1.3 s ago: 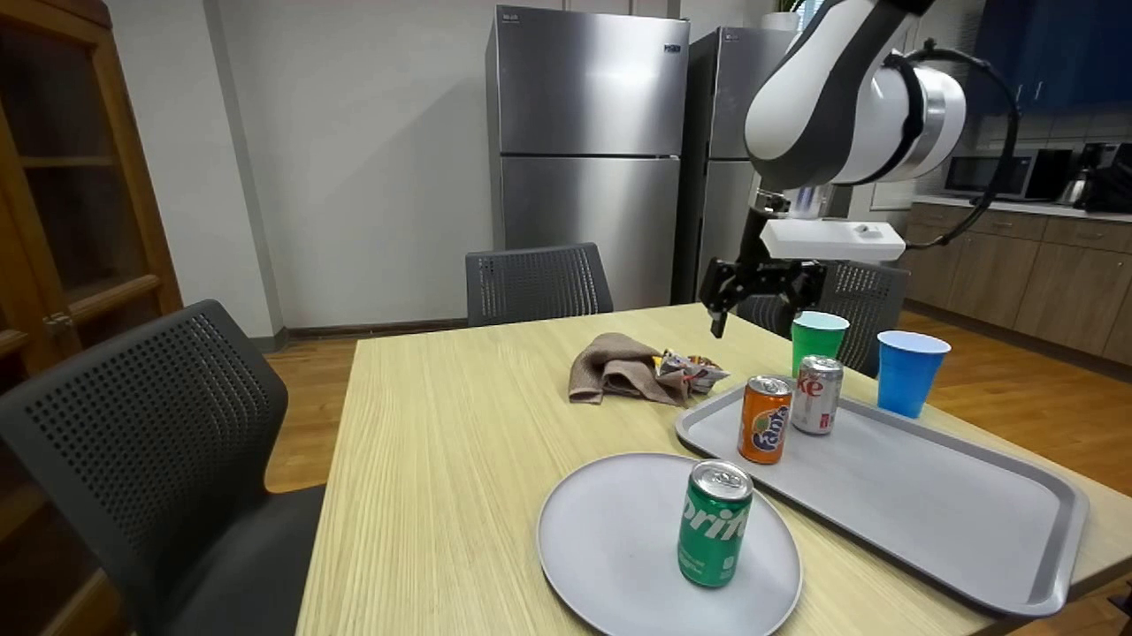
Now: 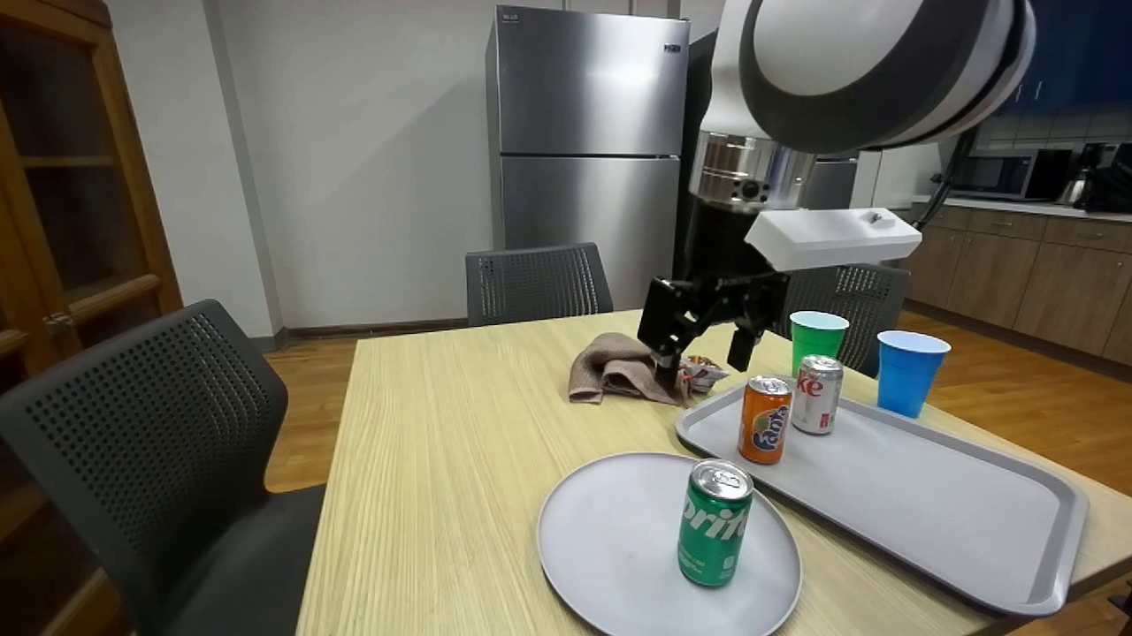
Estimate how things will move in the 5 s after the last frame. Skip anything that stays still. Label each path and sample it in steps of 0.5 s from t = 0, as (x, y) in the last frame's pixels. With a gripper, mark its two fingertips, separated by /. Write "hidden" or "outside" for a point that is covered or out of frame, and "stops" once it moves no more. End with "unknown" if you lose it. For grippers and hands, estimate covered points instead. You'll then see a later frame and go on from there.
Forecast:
green Sprite can: (715, 525) (715, 525) (715, 525) (715, 525) (715, 525) (715, 525) (715, 525) (706, 517) (694, 492) (693, 448) (725, 428)
gripper: (731, 366)/(668, 386) (760, 411)/(697, 442) (774, 435)/(713, 470) (765, 457)/(703, 495) (754, 474)/(692, 511) (747, 481)/(686, 519) (742, 480)/(682, 517) (727, 490)/(687, 514) (708, 461)/(665, 479) (712, 418)/(667, 427) (747, 403)/(702, 410)

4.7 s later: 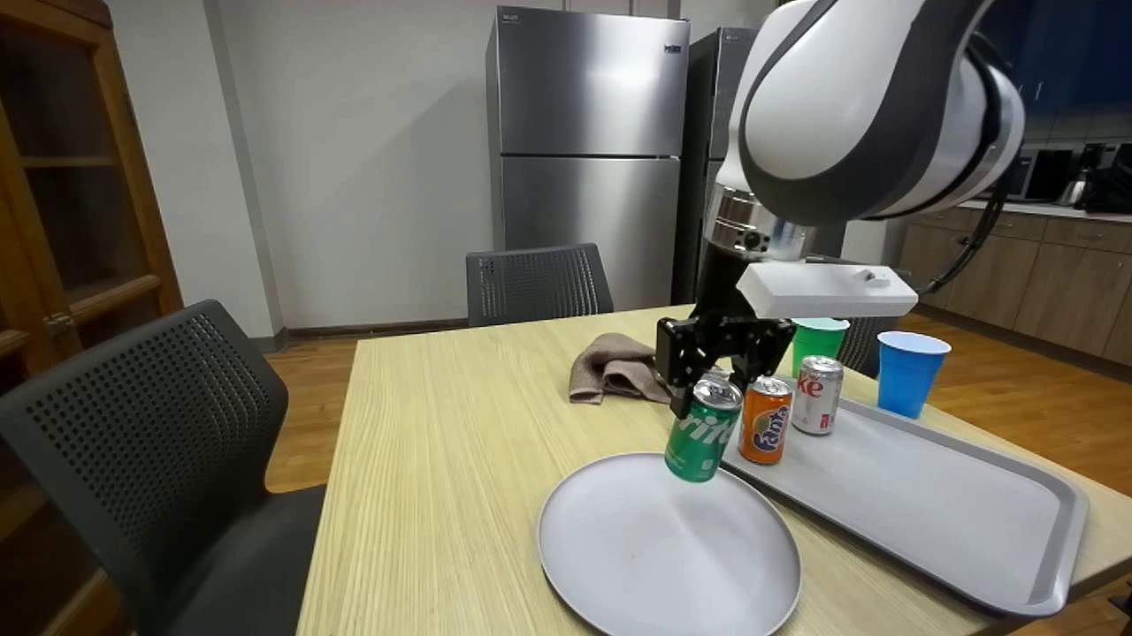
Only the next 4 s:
green Sprite can: (702, 431) (745, 424) (801, 417) (853, 413) (898, 418) (912, 437) (911, 445) (907, 448) (903, 452)
gripper: (725, 406)/(680, 414) (769, 402)/(725, 408) (826, 396)/(781, 400) (879, 393)/(833, 395) (928, 397)/(880, 397) (942, 419)/(894, 420) (938, 431)/(891, 434) (941, 411)/(872, 415) (920, 375)/(851, 375)

